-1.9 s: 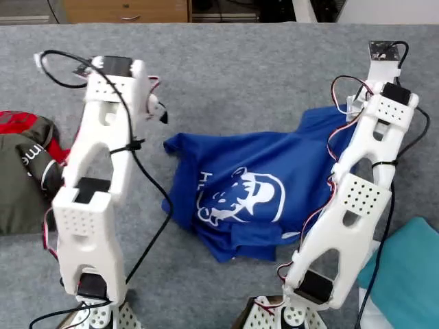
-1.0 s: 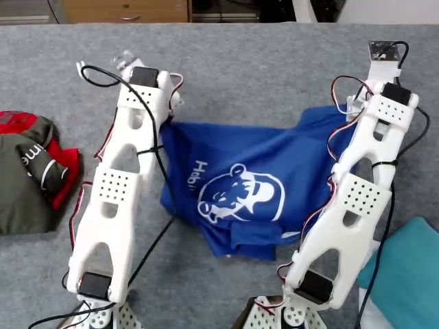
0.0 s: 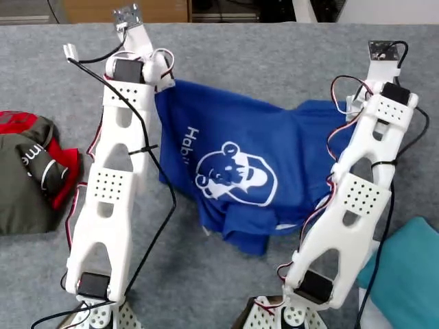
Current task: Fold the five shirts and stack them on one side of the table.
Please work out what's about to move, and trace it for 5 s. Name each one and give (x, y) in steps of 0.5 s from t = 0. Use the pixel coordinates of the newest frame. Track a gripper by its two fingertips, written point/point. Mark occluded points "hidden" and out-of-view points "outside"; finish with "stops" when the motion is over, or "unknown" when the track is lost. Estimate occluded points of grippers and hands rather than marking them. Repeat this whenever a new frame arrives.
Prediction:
blue T-shirt with white print: (255, 165) (256, 168) (257, 169) (259, 172) (260, 176) stops
left gripper: (162, 86)/(158, 88) (172, 90)/(155, 99) (190, 113)/(170, 122) (196, 159)/(182, 161) (192, 169)/(185, 169) (175, 140)/(166, 143) (177, 143)/(163, 145) (175, 156)/(167, 156) (159, 127)/(146, 134) (160, 121)/(145, 129) (167, 123)/(150, 132)

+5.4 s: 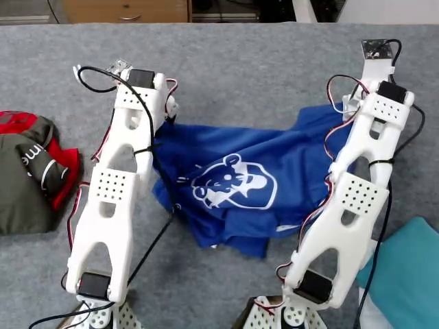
blue T-shirt with white print: (257, 177) (257, 176) (256, 176) (256, 176) (257, 176) (256, 174) (258, 152) (264, 141) (262, 181) (261, 221) (256, 178)
left gripper: (172, 125)/(154, 134) (165, 131)/(157, 135) (159, 109)/(150, 117) (166, 118)/(152, 127) (169, 131)/(157, 137) (163, 126)/(158, 128) (155, 86)/(151, 89) (126, 66)/(121, 69) (77, 113)/(71, 115) (28, 159)/(21, 161) (45, 125)/(37, 126)
right gripper: (353, 119)/(357, 121) (353, 119)/(357, 121) (353, 119)/(357, 121) (353, 119)/(357, 121) (353, 119)/(357, 121) (355, 115)/(360, 117) (368, 85)/(374, 87) (384, 48)/(390, 50) outside outside (422, 51)/(431, 53)

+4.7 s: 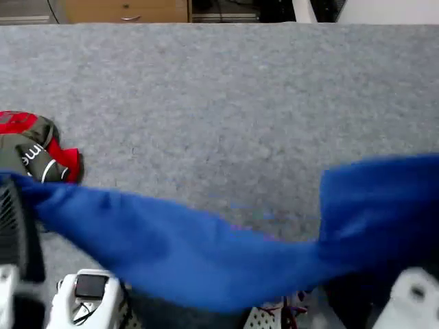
blue T-shirt with white print: (261, 236) (249, 155) (224, 134) (224, 138) (236, 171) (239, 185) stops
left gripper: (9, 178)/(1, 180) (64, 99)/(56, 100) (98, 58)/(91, 58) (106, 63)/(99, 63) (122, 128)/(116, 129) (124, 186)/(119, 187) (128, 200)/(123, 201) (132, 214)/(127, 215) (136, 228)/(131, 228) (132, 218)/(120, 220) (128, 200)/(114, 203)
right gripper: outside (409, 48)/(417, 50) (346, 29)/(351, 30) (341, 47)/(346, 48) (358, 97)/(364, 97) (334, 194)/(339, 192) (337, 204)/(342, 202) (341, 215)/(346, 213) (344, 225)/(349, 223) (344, 225)/(354, 219) (340, 207)/(352, 199)

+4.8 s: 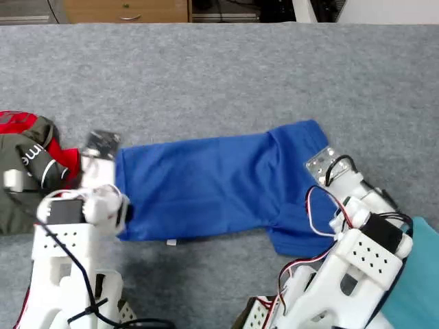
left gripper: (129, 212)/(114, 215) (126, 181)/(113, 184) (124, 162)/(113, 165) (124, 158)/(114, 161) (124, 155)/(115, 158) (129, 173)/(121, 176) (131, 191)/(123, 193) stops
right gripper: (344, 225)/(357, 217) (334, 180)/(346, 174) (330, 151)/(341, 147) (334, 145)/(343, 143) (338, 139)/(345, 139) (332, 171)/(339, 172) (322, 212)/(329, 213) (311, 236)/(319, 235) (316, 243)/(326, 239) (317, 245)/(326, 243) (321, 244)/(328, 243)

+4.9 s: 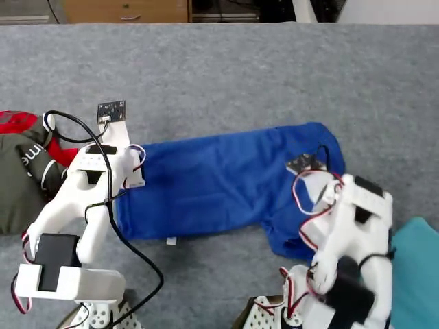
blue T-shirt with white print: (240, 186) (240, 186) (240, 186) (240, 186) (240, 186) (240, 186) (237, 182) (235, 178) stops
left gripper: (130, 191)/(123, 193) (130, 191)/(123, 193) (130, 191)/(123, 193) (130, 191)/(123, 193) (130, 181)/(123, 183) (131, 172)/(125, 174) (126, 162)/(119, 164) (121, 155)/(114, 158) (120, 160)/(112, 163) (117, 171)/(109, 174) (113, 181)/(107, 185)
right gripper: (319, 247)/(326, 245) (331, 235)/(339, 232) (335, 238)/(343, 236) (346, 242)/(352, 240) (336, 175)/(343, 173) (328, 150)/(335, 150) (340, 142)/(346, 142) (355, 141)/(361, 142) (358, 170)/(366, 171) (340, 197)/(349, 193) (321, 224)/(332, 214)

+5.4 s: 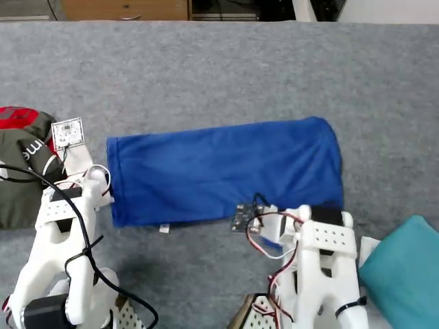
blue T-shirt with white print: (235, 178) (235, 178) (235, 178) (235, 178) (234, 178) (230, 175) (225, 173) stops
left gripper: (110, 190)/(105, 193) (110, 195)/(105, 199) (110, 195)/(105, 199) (110, 195)/(105, 199) (110, 195)/(105, 199) (110, 195)/(105, 199) (110, 195)/(105, 199) (110, 189)/(102, 196) (110, 180)/(97, 191) (120, 170)/(90, 184) (123, 173)/(96, 184)
right gripper: (307, 245)/(319, 231) (307, 247)/(324, 223) (313, 245)/(332, 219) (310, 243)/(319, 232) (311, 230)/(315, 227) (308, 193)/(313, 191) (296, 159)/(303, 158) (300, 156)/(308, 151) (316, 166)/(326, 156) (344, 159)/(354, 155) (348, 175)/(362, 174)

